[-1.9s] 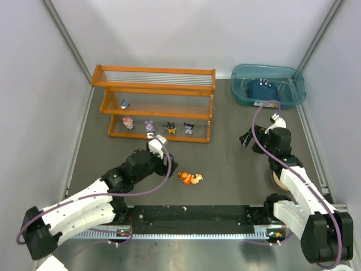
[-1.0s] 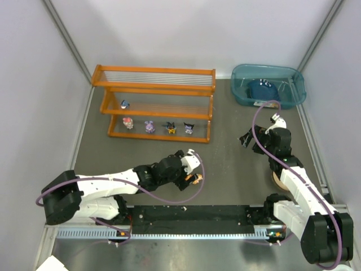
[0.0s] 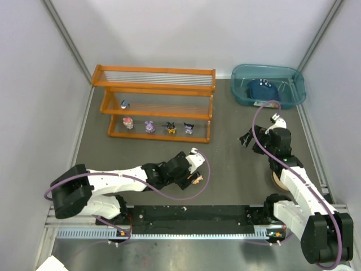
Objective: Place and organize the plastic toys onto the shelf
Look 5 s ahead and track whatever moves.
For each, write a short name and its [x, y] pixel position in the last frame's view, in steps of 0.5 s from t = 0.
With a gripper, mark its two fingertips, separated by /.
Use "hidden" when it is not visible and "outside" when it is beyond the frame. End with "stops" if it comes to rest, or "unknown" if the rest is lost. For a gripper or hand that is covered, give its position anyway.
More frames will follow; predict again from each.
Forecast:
robot's left gripper: [181, 167]/[190, 179] [181, 168]/[189, 178] [183, 172]/[185, 173] [178, 151]/[181, 152] [169, 111]/[173, 111] [177, 105]/[180, 105] [173, 101]/[176, 100] [170, 103]/[173, 103] [165, 104]/[169, 103] stops

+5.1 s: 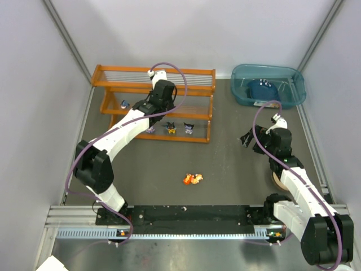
robot's left gripper: [165, 103]/[168, 103] [163, 103]/[167, 102] [163, 102]/[167, 102] [162, 105]/[169, 104] [161, 108]/[168, 107] [160, 108]/[170, 106] [157, 109]/[171, 106] [150, 109]/[165, 106] [159, 137]/[174, 141] [172, 159]/[186, 166] [178, 165]/[191, 173]
robot's right gripper: [242, 138]/[258, 143] [242, 138]/[258, 143] [242, 138]/[258, 143] [242, 138]/[258, 143] [242, 138]/[258, 143] [242, 138]/[258, 143] [242, 138]/[258, 143] [242, 138]/[258, 143] [223, 149]/[240, 149] [217, 161]/[233, 160] [219, 160]/[235, 159]

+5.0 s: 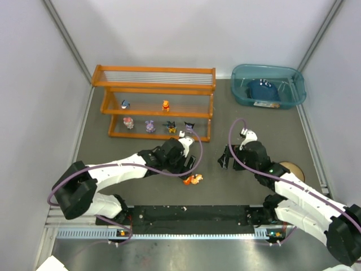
orange Tigger toy: [188, 180] [188, 180] [188, 180] [188, 180] [188, 180] [187, 177] [189, 156] [188, 124] [185, 113] [185, 112] [188, 124]
robot's left gripper: [178, 166]/[191, 174] [182, 170]/[192, 178] [185, 171]/[192, 176] [185, 174]/[191, 178] [188, 175]/[191, 177] [188, 175]/[190, 177] [189, 155]/[191, 156] [183, 119]/[186, 120] [182, 110]/[185, 110] [185, 113]/[187, 113] [182, 117]/[184, 118]
robot's right gripper: [219, 160]/[236, 159] [219, 160]/[236, 159] [220, 160]/[237, 159] [220, 160]/[237, 159] [220, 160]/[238, 159] [221, 160]/[238, 159] [221, 159]/[239, 158] [222, 158]/[240, 158] [223, 159]/[241, 158] [223, 159]/[241, 158] [215, 146]/[230, 140]

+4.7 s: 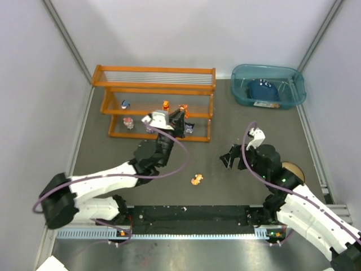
orange Tigger toy: [184, 111] [191, 136] [196, 140] [200, 140] [201, 140] [202, 140] [202, 140] hidden [203, 141] stops
robot's left gripper: [181, 110]/[183, 110] [187, 134]/[189, 134] [192, 138]/[194, 138] [197, 138]/[198, 138] [198, 139]/[200, 139] [199, 139]/[200, 139] [197, 137]/[206, 139] [199, 137]/[208, 140] [195, 135]/[207, 139] [196, 137]/[208, 140] [203, 141]/[205, 141]
robot's right gripper: [220, 156]/[237, 153] [211, 137]/[226, 129] [202, 142]/[215, 133] [200, 143]/[213, 134] [199, 145]/[208, 138] [200, 145]/[203, 142] [200, 145]/[203, 143] [201, 146]/[205, 143] stops

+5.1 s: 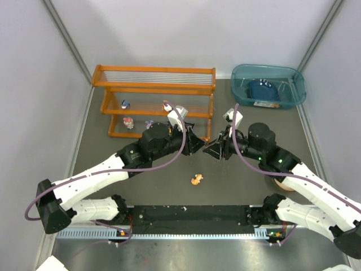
robot's left gripper: [203, 141]/[206, 143] [203, 143]/[207, 145] [206, 145]/[206, 145] [203, 142]/[211, 146] [208, 143]/[212, 145] [208, 143]/[212, 146] [194, 132]/[199, 135] [180, 109]/[186, 111] [182, 100]/[189, 101] stops
robot's right gripper: [203, 148]/[206, 145] [204, 150]/[208, 147] [206, 150]/[210, 147] [207, 151]/[210, 148] [206, 152]/[210, 149] [206, 153]/[212, 148] [214, 146]/[226, 133] [221, 147]/[237, 134] [224, 146]/[242, 135] stops

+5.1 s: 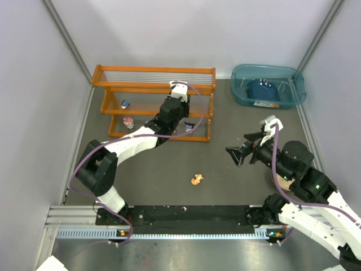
robot's left gripper: [181, 100]/[188, 102] [182, 101]/[188, 102] [180, 103]/[191, 105] [177, 103]/[193, 107] [176, 97]/[195, 101] [166, 94]/[186, 99] [157, 118]/[176, 123] [157, 130]/[172, 133] [155, 131]/[170, 134] stops
robot's right gripper: [226, 146]/[244, 135] [226, 146]/[244, 135] [227, 147]/[245, 135] [227, 146]/[245, 135] [227, 146]/[245, 135] [223, 146]/[241, 136] [214, 131]/[214, 131] [201, 105]/[201, 105] [195, 100]/[195, 100] stops

